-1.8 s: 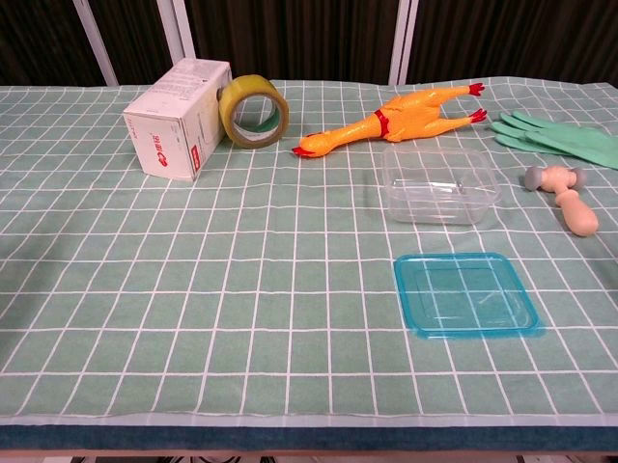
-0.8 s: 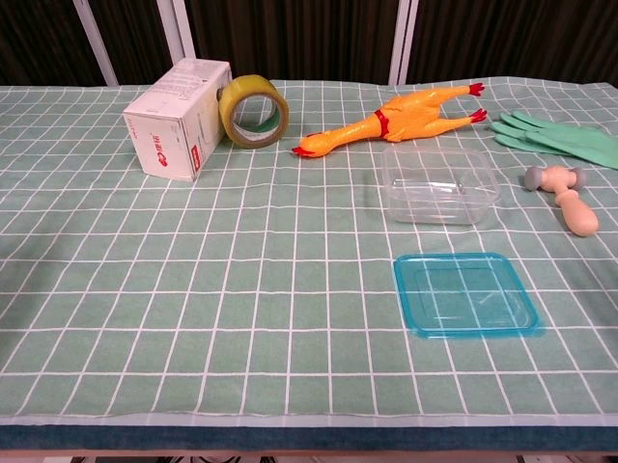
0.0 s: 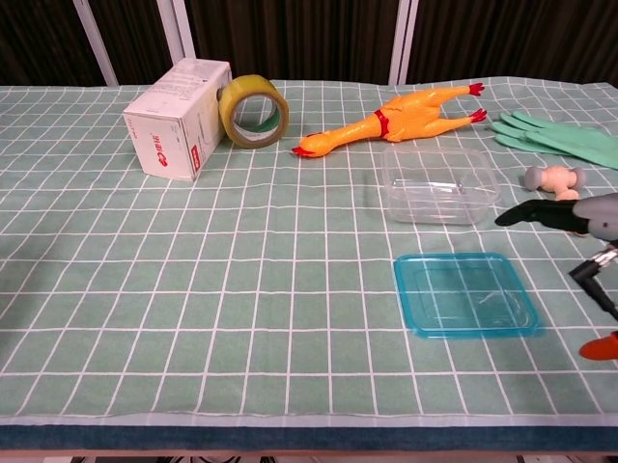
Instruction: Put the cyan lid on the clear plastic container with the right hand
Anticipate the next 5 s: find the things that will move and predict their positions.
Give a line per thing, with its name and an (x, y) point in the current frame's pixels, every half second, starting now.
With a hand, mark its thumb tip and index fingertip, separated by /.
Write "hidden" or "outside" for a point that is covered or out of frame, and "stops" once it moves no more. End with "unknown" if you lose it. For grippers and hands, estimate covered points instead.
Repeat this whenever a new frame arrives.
right robot hand: (580, 352)/(495, 222) (501, 340)/(437, 228) (488, 330)/(432, 224) (484, 336)/(430, 231) (486, 341)/(432, 237) (481, 342)/(428, 240) (477, 344)/(425, 241) (474, 345)/(423, 241) (471, 345)/(423, 241) (466, 344)/(419, 238) (465, 343)/(417, 237)

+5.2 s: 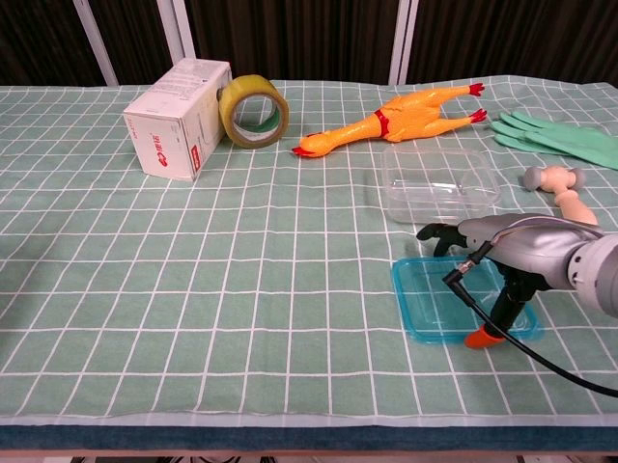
cyan plastic lid: (463, 298) (462, 298) (456, 296) (464, 282) (488, 265) (518, 191) (515, 125) (475, 138) (457, 154) (453, 165) (449, 169)
right robot hand: (465, 343)/(417, 237) (463, 345)/(413, 237) (457, 340)/(411, 232) (467, 328)/(419, 216) (496, 313)/(439, 193) (519, 233)/(464, 124) (509, 155)/(467, 71) (470, 165)/(435, 90) (452, 181)/(418, 107) (449, 193)/(415, 120) (444, 196)/(412, 123)

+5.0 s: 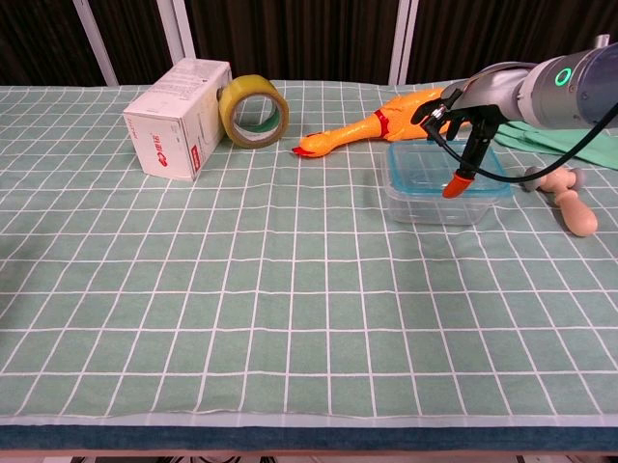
right robot hand: (444, 196)/(412, 123) (440, 198)/(408, 124) (438, 199)/(407, 125) (436, 201)/(405, 127) (435, 202)/(403, 128) (435, 202)/(404, 128) (437, 200)/(406, 130) (440, 187)/(411, 122) (441, 188)/(413, 123) (436, 157)/(410, 99) (438, 130)/(442, 123)

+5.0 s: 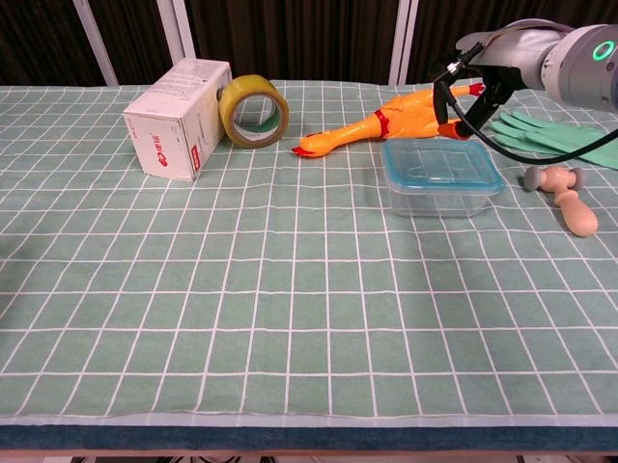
cyan plastic lid: (442, 165) (442, 165) (443, 165) (441, 167) (437, 167) (433, 165) (431, 163) stops
clear plastic container: (440, 178) (440, 178) (441, 178) (440, 180) (436, 179) (431, 177) stops
right robot hand: (438, 130)/(442, 123) (457, 145)/(460, 138) (468, 165)/(471, 159) (474, 178)/(477, 172) (469, 183)/(472, 178) (462, 171)/(465, 166) (432, 149)/(436, 144) (399, 149)/(403, 143) (436, 124)/(439, 119) (448, 133)/(452, 128) (449, 144)/(452, 139)

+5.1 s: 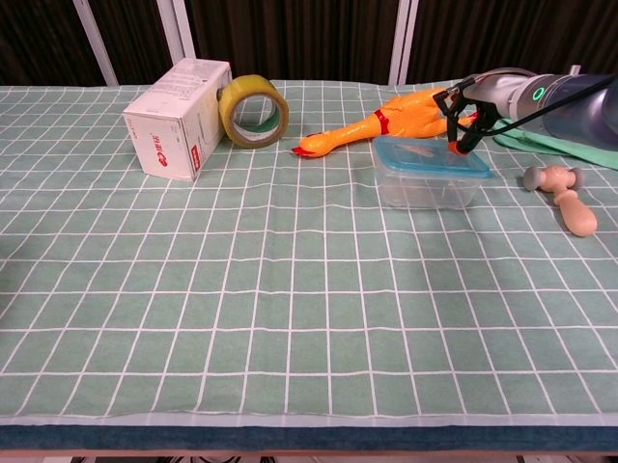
cyan plastic lid: (432, 157) (427, 163) (427, 163) (427, 163) (427, 165) (424, 167) (427, 163) (428, 162) stops
right robot hand: (449, 146)/(452, 141) (436, 138)/(440, 133) (418, 154)/(422, 149) (402, 174)/(406, 169) (395, 183)/(399, 178) (391, 183)/(395, 179) (404, 141)/(408, 135) (405, 123)/(409, 118) (396, 135)/(400, 130) (393, 143)/(397, 138) (390, 147)/(394, 142)

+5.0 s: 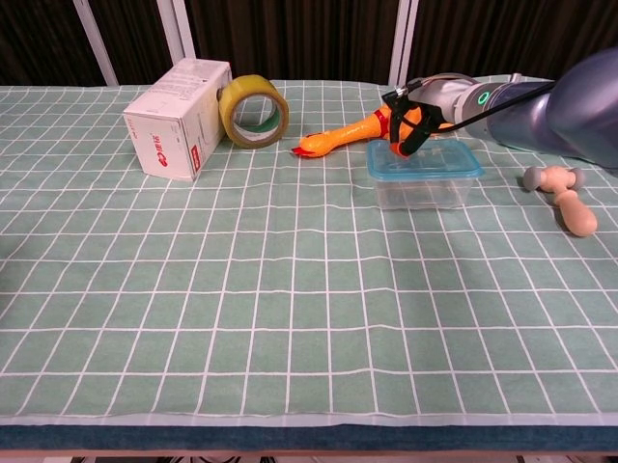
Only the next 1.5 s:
right robot hand: (390, 147)/(394, 142) (390, 149)/(394, 144) (394, 142)/(399, 130) (419, 106)/(426, 68)

